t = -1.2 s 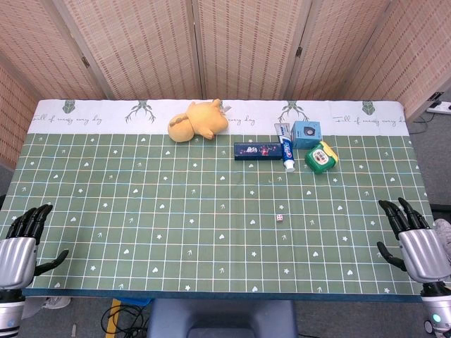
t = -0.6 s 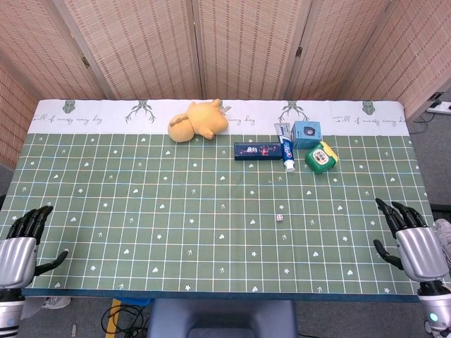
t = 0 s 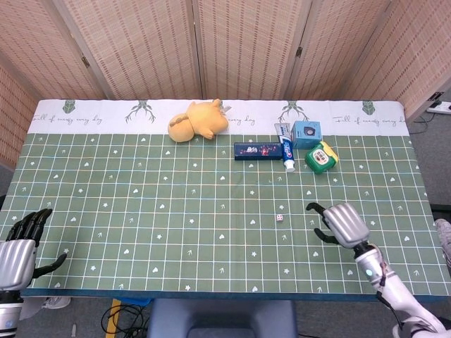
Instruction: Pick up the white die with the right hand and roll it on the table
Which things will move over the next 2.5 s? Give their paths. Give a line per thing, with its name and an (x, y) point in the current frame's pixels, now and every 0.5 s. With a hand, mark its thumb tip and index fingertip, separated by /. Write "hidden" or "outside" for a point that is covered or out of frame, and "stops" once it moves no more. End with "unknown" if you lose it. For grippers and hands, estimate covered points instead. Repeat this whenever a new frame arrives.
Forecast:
white die: (280, 218) (280, 218) (280, 218) (280, 216) (274, 198) (290, 193)
right hand: (315, 230)/(307, 209) (289, 224)/(282, 210) (282, 223)/(278, 213) (281, 219)/(278, 212) (289, 199)/(288, 174) (316, 188)/(313, 151)

